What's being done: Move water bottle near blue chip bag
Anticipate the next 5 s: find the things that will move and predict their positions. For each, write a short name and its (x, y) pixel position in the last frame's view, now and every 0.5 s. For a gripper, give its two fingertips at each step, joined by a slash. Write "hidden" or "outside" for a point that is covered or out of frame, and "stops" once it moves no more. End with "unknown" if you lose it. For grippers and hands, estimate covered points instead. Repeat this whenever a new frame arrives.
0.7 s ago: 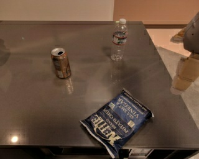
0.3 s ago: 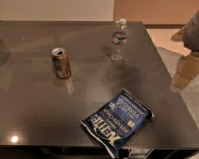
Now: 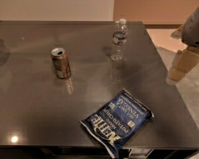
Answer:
robot gripper: (170, 82)/(172, 36) (161, 70)/(169, 33) (153, 62)/(164, 30) (145, 56)/(157, 29) (137, 49)/(151, 28) (129, 47)/(141, 27) (123, 47)/(132, 27) (118, 45)/(125, 28) (115, 41)/(120, 33) (117, 42)/(122, 33) (120, 44)/(124, 35)

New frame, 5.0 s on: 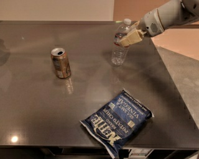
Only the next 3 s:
clear plastic water bottle: (122, 43) (122, 49) (121, 55) (120, 61) (119, 64) (119, 65) (120, 67)
robot gripper: (120, 44)/(124, 35) (120, 51)/(123, 41) (121, 58)/(123, 47) (119, 64)/(122, 52) (119, 67)/(121, 55) (120, 71)/(122, 55) (123, 79)/(122, 51)

